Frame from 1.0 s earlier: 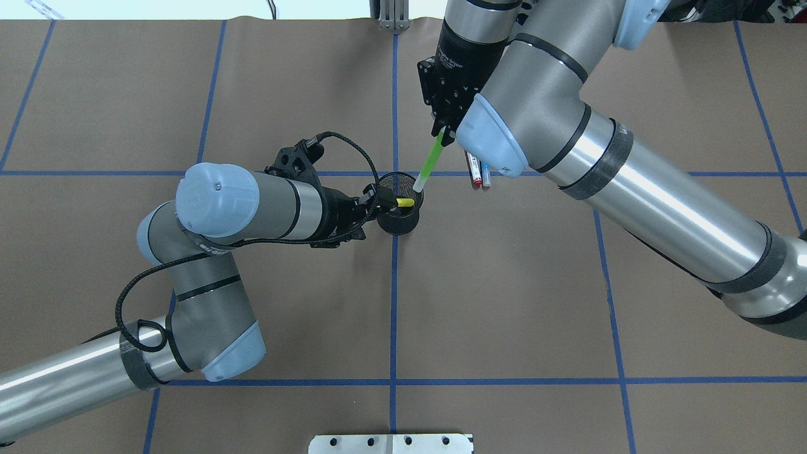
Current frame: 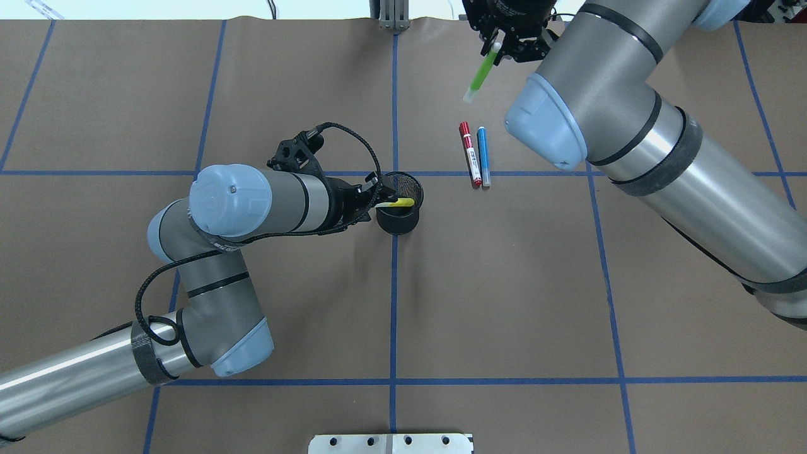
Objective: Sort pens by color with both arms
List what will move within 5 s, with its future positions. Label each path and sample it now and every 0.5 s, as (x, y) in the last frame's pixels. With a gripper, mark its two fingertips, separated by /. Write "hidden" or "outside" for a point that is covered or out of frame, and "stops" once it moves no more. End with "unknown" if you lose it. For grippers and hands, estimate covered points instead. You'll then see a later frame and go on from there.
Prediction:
green marker: (483, 72) (477, 56) (461, 75) (451, 103) (445, 122) (444, 128) (444, 134) (445, 143) stops
yellow marker: (393, 203) (393, 203) (393, 203) (393, 203) (393, 202) (390, 199) (386, 196) (382, 169) (404, 105) (419, 67) hidden
robot's left gripper: (368, 215)/(395, 196) (369, 209)/(390, 194) (371, 207)/(388, 194) (375, 206)/(388, 197) (380, 207)/(387, 202) (385, 204)/(392, 199) (370, 198)/(378, 194) (364, 178)/(373, 173) (390, 105)/(400, 98) (407, 63)/(416, 56) (419, 78)/(428, 73)
robot's right gripper: (486, 55)/(496, 62) (481, 43)/(490, 50) (469, 69)/(475, 77) (460, 100)/(465, 107) (448, 121)/(451, 129) (448, 124)/(451, 132) (447, 125)/(451, 134) (443, 120)/(453, 143) (444, 114)/(455, 139) (504, 81)/(516, 112) (567, 95)/(592, 123)

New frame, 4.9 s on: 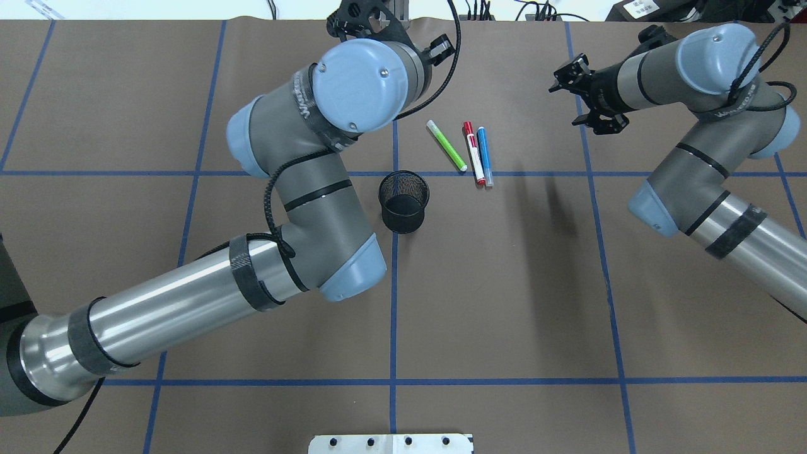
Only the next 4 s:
yellow marker: hidden (439, 103) hidden hidden hidden (417, 154) stops
robot's left gripper: (416, 69)/(425, 64) (423, 105)/(431, 101) (420, 113)/(429, 109) (421, 110)/(432, 105) (414, 109)/(449, 95) (399, 87)/(452, 72) (289, 76)/(344, 67) (168, 52)/(228, 51) (55, 28)/(115, 34)
robot's right gripper: (552, 89)/(572, 118) (604, 107)/(643, 131) (630, 117)/(683, 128) (638, 119)/(694, 125) (636, 117)/(692, 123) (634, 116)/(691, 123) (632, 114)/(691, 127) (650, 131)/(714, 144) (737, 129)/(801, 125)

